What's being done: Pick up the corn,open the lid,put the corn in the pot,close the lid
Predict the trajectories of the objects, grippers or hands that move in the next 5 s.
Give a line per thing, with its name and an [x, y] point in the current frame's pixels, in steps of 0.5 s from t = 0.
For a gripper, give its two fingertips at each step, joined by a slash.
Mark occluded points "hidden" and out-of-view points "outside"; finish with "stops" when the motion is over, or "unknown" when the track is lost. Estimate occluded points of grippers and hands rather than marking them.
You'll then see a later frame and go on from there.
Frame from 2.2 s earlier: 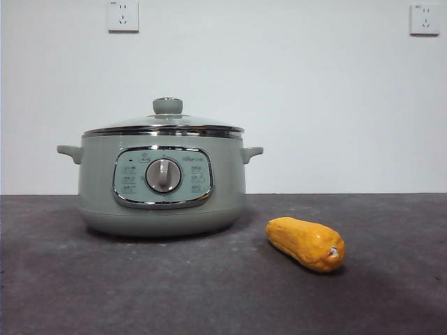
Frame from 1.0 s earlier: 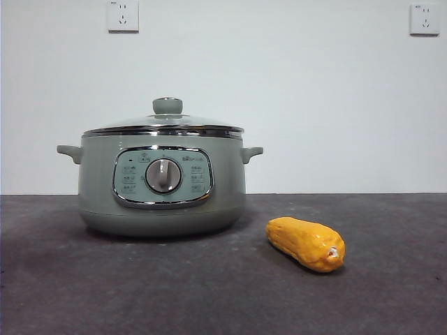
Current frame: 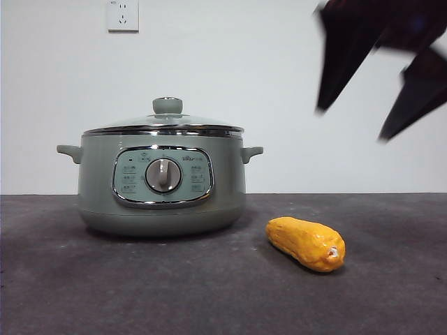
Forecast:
yellow corn cob: [306, 244] [306, 244] [311, 244] [318, 244] hidden hidden hidden hidden hidden [201, 35] [175, 131]
glass lid with knob: [164, 122] [164, 122] [164, 122] [164, 122] [164, 122] [164, 122] [164, 121] [132, 86] [56, 9] [20, 5] [14, 2]
left gripper: outside outside outside outside [140, 66]/[182, 47] [154, 105]/[189, 99] [157, 108]/[181, 106] [157, 108]/[181, 105] outside outside outside
right gripper: [320, 112]/[382, 140] [288, 227]/[345, 229] [308, 248]/[343, 240] [317, 248]/[351, 239] outside outside outside outside outside [194, 31]/[219, 39] [166, 141]/[187, 142]

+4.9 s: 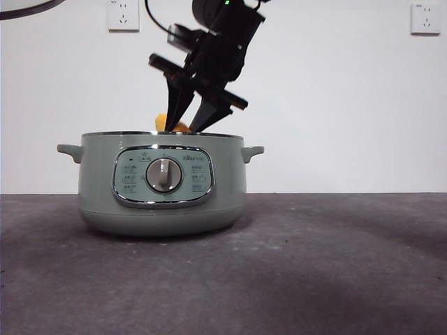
glass lid with knob: [14, 2] [15, 2] [17, 2] [25, 6] [54, 14] [96, 31] [139, 59] [160, 93] [167, 114] [169, 122] [170, 123]
left gripper: outside outside outside outside outside outside [137, 40]/[166, 38] [153, 72]/[179, 69] [161, 96]/[185, 94] [163, 108]/[187, 107] [161, 108]/[187, 107]
right gripper: [168, 133]/[189, 134] [161, 172]/[182, 173] [160, 172]/[184, 173] [157, 114]/[204, 125] outside outside outside outside outside outside outside

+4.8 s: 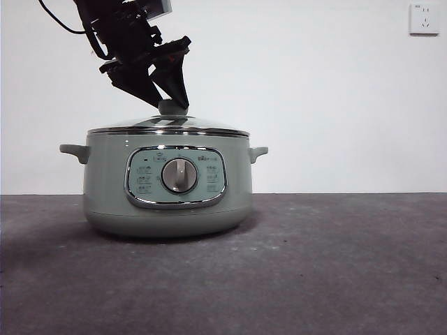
left gripper: [163, 109]/[187, 107] [159, 108]/[187, 105] [148, 86]/[183, 78] [135, 51]/[176, 36] outside outside outside outside outside outside outside

